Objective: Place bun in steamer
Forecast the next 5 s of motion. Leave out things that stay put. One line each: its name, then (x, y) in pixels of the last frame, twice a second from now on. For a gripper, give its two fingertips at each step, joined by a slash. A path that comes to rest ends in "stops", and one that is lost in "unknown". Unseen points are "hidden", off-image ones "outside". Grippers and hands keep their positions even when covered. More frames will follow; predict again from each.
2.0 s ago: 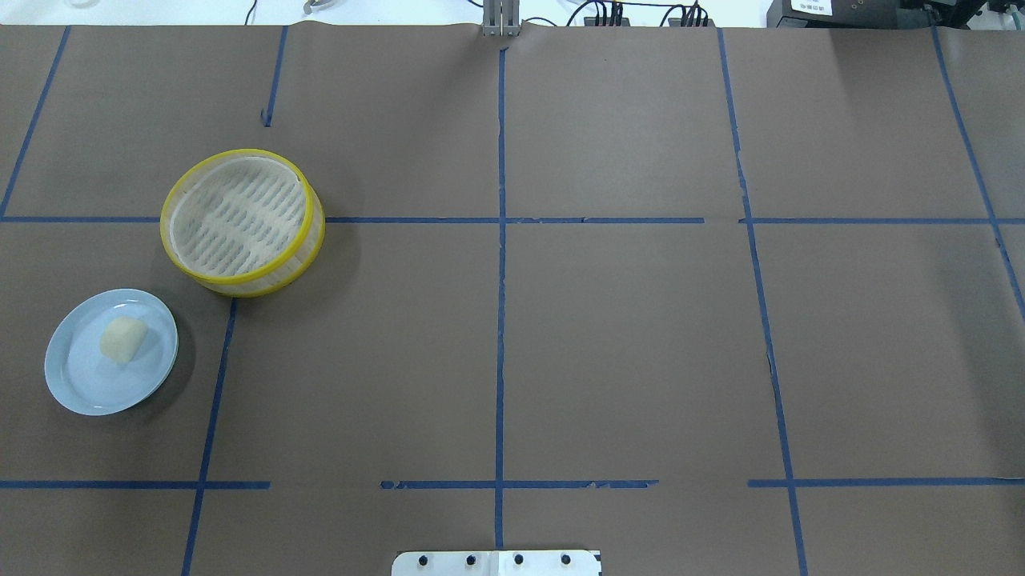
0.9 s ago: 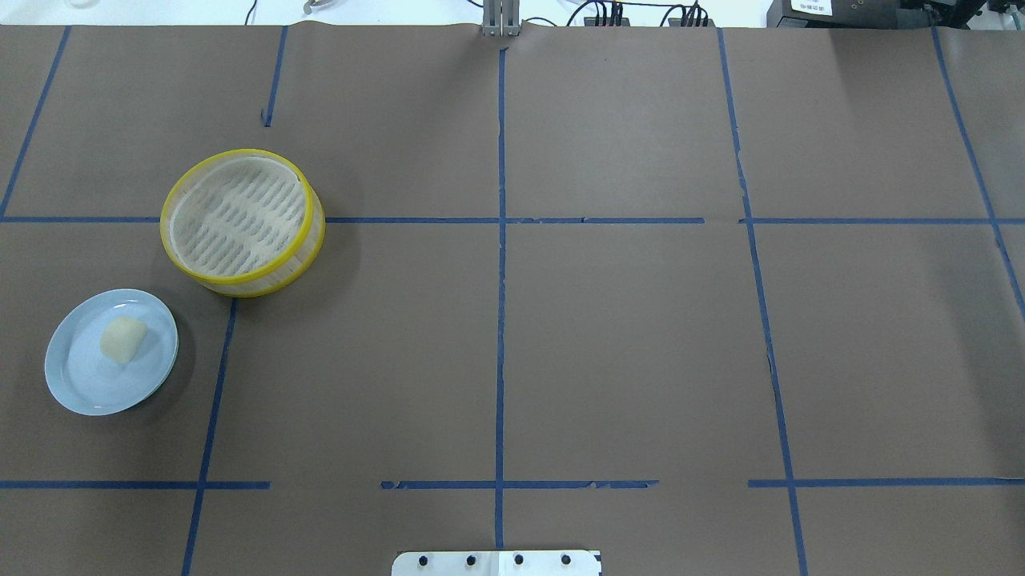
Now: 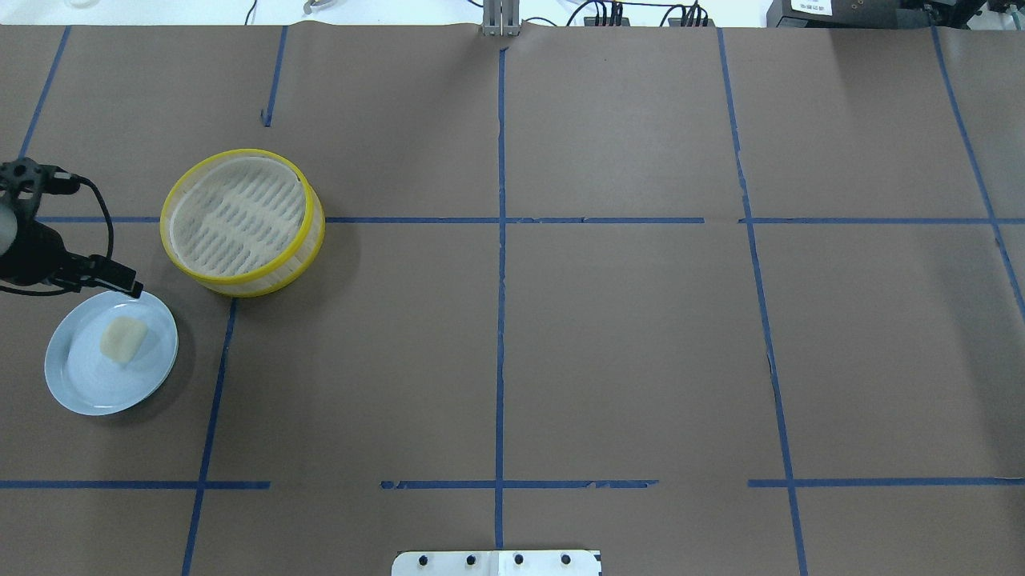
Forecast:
white bun: (122, 339) (122, 339) (122, 339) (122, 339) (130, 336) (132, 301) (181, 227) (220, 220) (234, 233) stops
robot's left gripper: (77, 283)/(133, 290) (101, 316)/(156, 325) (101, 326)/(156, 336) (109, 333)/(155, 342) (125, 335)/(147, 339) (130, 309)/(149, 313) (180, 225)/(197, 224) (219, 225)/(236, 224) (228, 238)/(247, 237) stops

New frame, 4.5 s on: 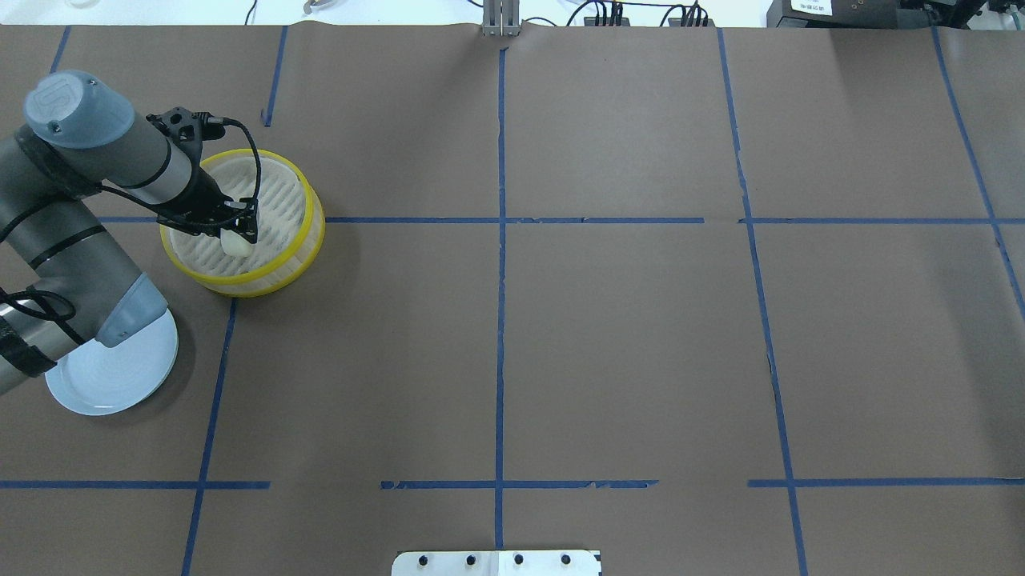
robot's left gripper: (229, 237)/(250, 237) (228, 237)/(252, 236) (215, 227)/(261, 225) (107, 146)/(168, 143) outside outside outside outside outside outside outside

